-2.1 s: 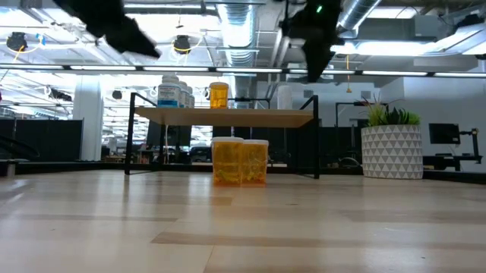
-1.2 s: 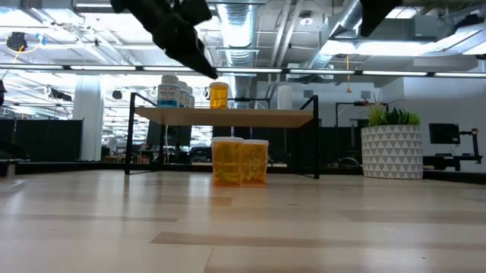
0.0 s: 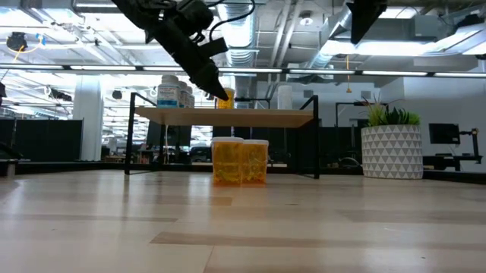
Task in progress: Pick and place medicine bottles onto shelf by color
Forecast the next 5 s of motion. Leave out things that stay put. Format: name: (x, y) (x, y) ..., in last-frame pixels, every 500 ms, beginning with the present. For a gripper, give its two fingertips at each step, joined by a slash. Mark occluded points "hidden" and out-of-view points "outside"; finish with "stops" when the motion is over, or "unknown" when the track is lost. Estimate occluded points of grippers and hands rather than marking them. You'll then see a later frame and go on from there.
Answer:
orange pill bottle: (227, 162) (227, 162) (227, 162) (227, 162) (227, 162) (227, 162) (227, 162) (227, 162) (228, 142) (235, 81) (226, 88)
robot's left gripper: (227, 99)/(227, 100) (235, 99)/(236, 100) (232, 79)/(232, 78) (223, 75)/(218, 65) (216, 119)/(217, 112) (229, 124)/(232, 121) (229, 146)/(230, 148) (227, 153)/(226, 156) (223, 136)/(220, 135) (235, 76)/(234, 73) (223, 85)/(225, 83)
robot's right gripper: (354, 43)/(356, 44) (354, 43)/(356, 44) (355, 43)/(356, 43) (357, 33)/(358, 34) (368, 18)/(369, 20) stops

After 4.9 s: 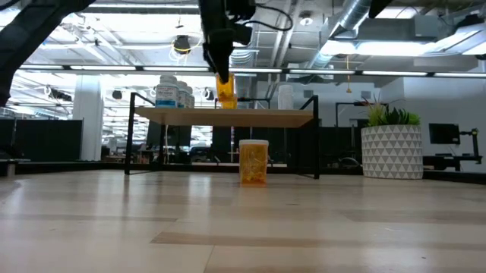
orange pill bottle: (226, 86) (227, 95) (228, 97) (229, 98) (229, 98) (229, 98) (229, 98) (229, 98) hidden hidden hidden
robot's left gripper: (224, 84)/(226, 82) (225, 93)/(227, 91) (226, 94)/(229, 93) (226, 91)/(230, 91) (238, 60)/(240, 48) (254, 73)/(242, 63) (264, 117)/(254, 116) (264, 118)/(251, 116) (260, 135)/(246, 137) (261, 151)/(248, 155) (263, 150)/(252, 153)

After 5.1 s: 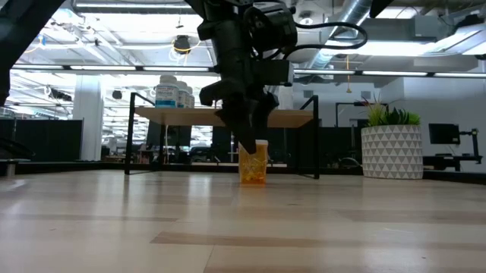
orange pill bottle: (253, 162) (238, 131) (233, 74) (231, 77) (230, 80) (229, 87) (229, 92) stops
robot's left gripper: (263, 150)/(253, 152) (249, 124)/(238, 122) (242, 64)/(231, 58) (232, 64)/(227, 60) (233, 75)/(229, 71) (233, 82)/(229, 80) (235, 87)/(231, 84) (236, 87)/(231, 84) (236, 85)/(232, 82) (236, 65)/(233, 59) (221, 47)/(221, 39)

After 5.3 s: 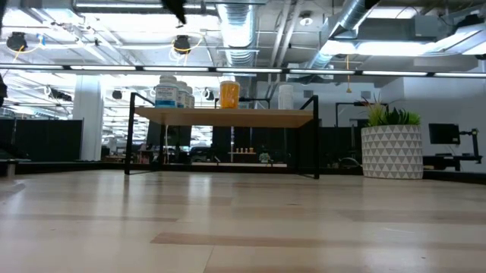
robot's left gripper: (186, 24)/(184, 13) (147, 48)/(141, 37) (143, 72)/(141, 59) (143, 92)/(142, 80) (140, 104)/(139, 93) (144, 98)/(144, 87) (143, 100)/(142, 89) (143, 100)/(142, 90) (144, 92)/(143, 82) (138, 75)/(148, 74) (143, 63)/(149, 66)
robot's right gripper: (367, 6)/(367, 10) (343, 14)/(344, 17) (298, 28)/(299, 29) (298, 70)/(300, 69) (295, 101)/(297, 100) (288, 99)/(290, 99) (285, 99)/(287, 99) (291, 96)/(293, 95) (297, 41)/(299, 42) outside (292, 1)/(293, 4)

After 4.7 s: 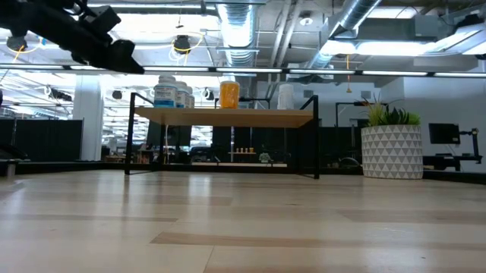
robot's left gripper: (132, 70)/(143, 72) (148, 64)/(150, 65) (156, 89)/(157, 89) (162, 89)/(163, 89) (157, 62)/(157, 62) (144, 32)/(144, 32) (145, 43)/(145, 43) (146, 55)/(146, 55) (141, 64)/(141, 64) (140, 68)/(140, 68) (137, 80)/(137, 80)
robot's right gripper: outside (293, 2)/(294, 5) (295, 3)/(295, 6) (297, 5)/(297, 8) (299, 5)/(300, 8) outside outside stops

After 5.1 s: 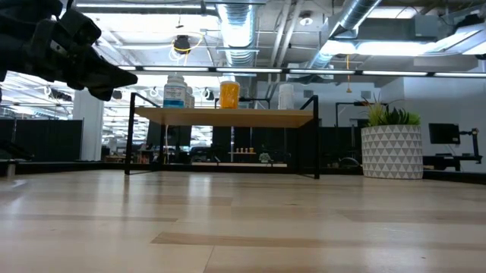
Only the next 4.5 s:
robot's left gripper: (136, 79)/(136, 79) (130, 90)/(130, 90) (132, 92)/(132, 92) (123, 75)/(123, 75) stops
robot's right gripper: outside outside outside outside (368, 21)/(364, 26) (371, 69)/(367, 72) (381, 81)/(378, 84) stops

